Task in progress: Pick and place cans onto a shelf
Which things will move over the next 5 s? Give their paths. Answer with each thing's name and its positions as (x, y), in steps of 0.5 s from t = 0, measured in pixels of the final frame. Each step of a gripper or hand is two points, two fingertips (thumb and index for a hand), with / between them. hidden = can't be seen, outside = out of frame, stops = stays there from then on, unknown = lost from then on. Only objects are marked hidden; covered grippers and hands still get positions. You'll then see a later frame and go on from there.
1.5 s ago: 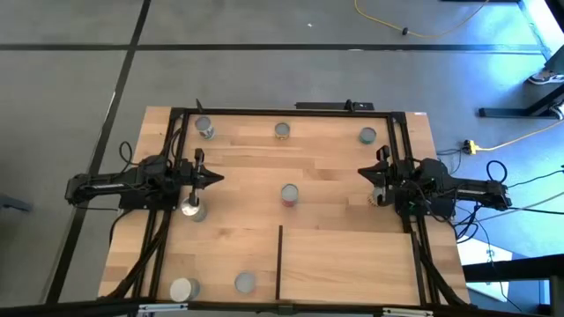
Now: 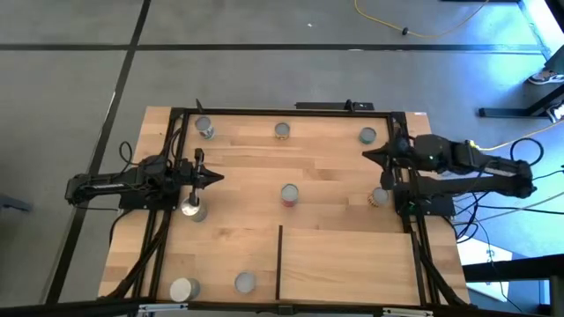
robot's left gripper: (225, 178)/(225, 178) (225, 178)/(225, 178) (216, 168)/(216, 168) (215, 162)/(215, 162) (217, 169)/(217, 169) stops
robot's right gripper: (362, 154)/(362, 154) (356, 146)/(356, 146) (347, 150)/(347, 150) (347, 151)/(347, 151) (346, 154)/(347, 150) (345, 160)/(346, 153) (328, 176)/(327, 169) (305, 191)/(303, 184) (304, 177)/(304, 170) (331, 153)/(336, 149) (351, 147)/(357, 143)

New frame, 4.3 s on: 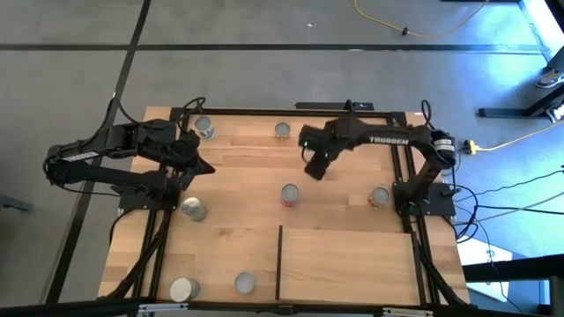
robot's right gripper: (320, 160)/(324, 155) (342, 146)/(348, 142) (355, 143)/(361, 141) (353, 145)/(359, 143) (354, 133)/(361, 132) (358, 137)/(365, 136) (360, 135)/(367, 135) (359, 133)/(365, 133) (359, 136)/(366, 136) stops

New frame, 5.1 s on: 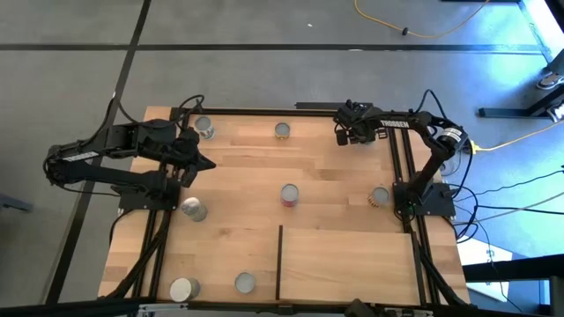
green can with grey lid: (368, 136) (370, 139) (367, 142) (356, 144) hidden hidden hidden (370, 223) (380, 234) hidden hidden
robot's right gripper: (358, 139)/(364, 138) (362, 139)/(363, 139) (360, 141)/(360, 141) (349, 146)/(349, 146) (340, 150)/(340, 149) (341, 170)/(341, 170) (354, 199)/(354, 198) (369, 231)/(369, 231) (381, 243)/(381, 243) (385, 251)/(385, 251) (387, 254)/(387, 253)

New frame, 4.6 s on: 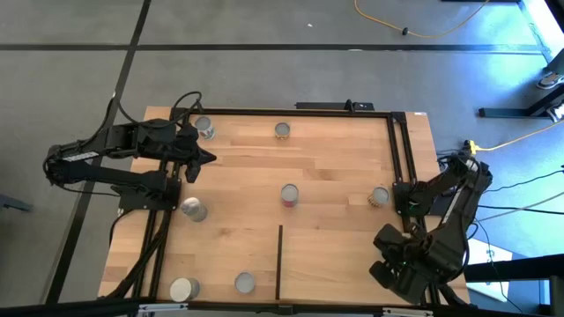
robot's right gripper: (385, 252)/(385, 252) (387, 254)/(388, 254) (387, 257)/(390, 254) (383, 256)/(388, 251) (382, 254)/(386, 250) (383, 267)/(387, 262) (376, 256)/(379, 251) (373, 238)/(374, 238) (387, 228)/(387, 228) (388, 235)/(388, 235) (383, 240)/(383, 240)

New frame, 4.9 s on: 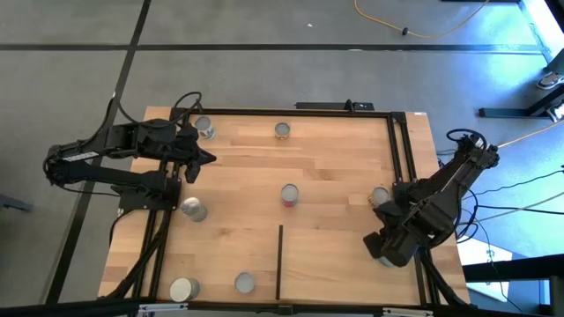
green can with grey lid: (389, 255) (392, 261) (394, 267) (397, 272) (399, 278) (401, 282) stops
hand on the left: outside outside outside outside outside outside outside outside (234, 313)/(232, 304) (232, 310)/(230, 300) (237, 307)/(237, 293)
robot's left gripper: (217, 158)/(217, 158) (217, 158)/(217, 158) (217, 158)/(217, 158) (217, 158)/(217, 158) (217, 160)/(217, 160) (228, 145)/(229, 149) (249, 106)/(251, 110) (270, 107)/(270, 111) (275, 129)/(274, 132) (270, 128)/(269, 132) (270, 109)/(271, 112)
robot's right gripper: (384, 240)/(384, 239) (383, 245)/(384, 245) (388, 257)/(388, 257) (387, 269)/(387, 269) (390, 242)/(390, 242) (369, 213)/(370, 213) (356, 168)/(357, 167) (373, 108)/(373, 108) (366, 118)/(367, 118) stops

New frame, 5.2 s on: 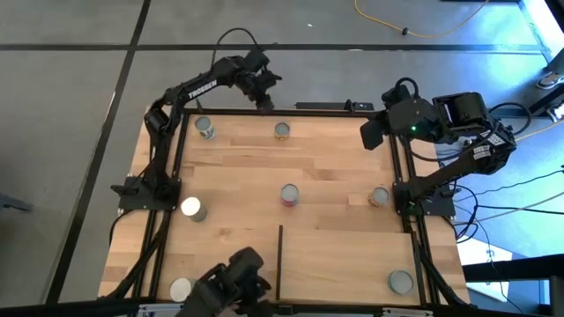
hand on the left: (241, 306)/(241, 291) (247, 305)/(246, 291) (243, 298)/(241, 285) (232, 284)/(226, 273) (229, 278)/(222, 268) (229, 279)/(222, 269) (229, 280)/(222, 270) (231, 280)/(224, 270) (234, 277)/(228, 268) (236, 288)/(233, 276) (243, 297)/(241, 285)
robot's left gripper: (270, 104)/(272, 106) (274, 117)/(276, 119) (272, 117)/(273, 120) (271, 121)/(270, 124) (265, 123)/(263, 126) (260, 117)/(258, 120) (270, 121)/(268, 124) (266, 126)/(264, 129) (272, 126)/(270, 129) (272, 117)/(271, 120) (274, 110)/(275, 112)

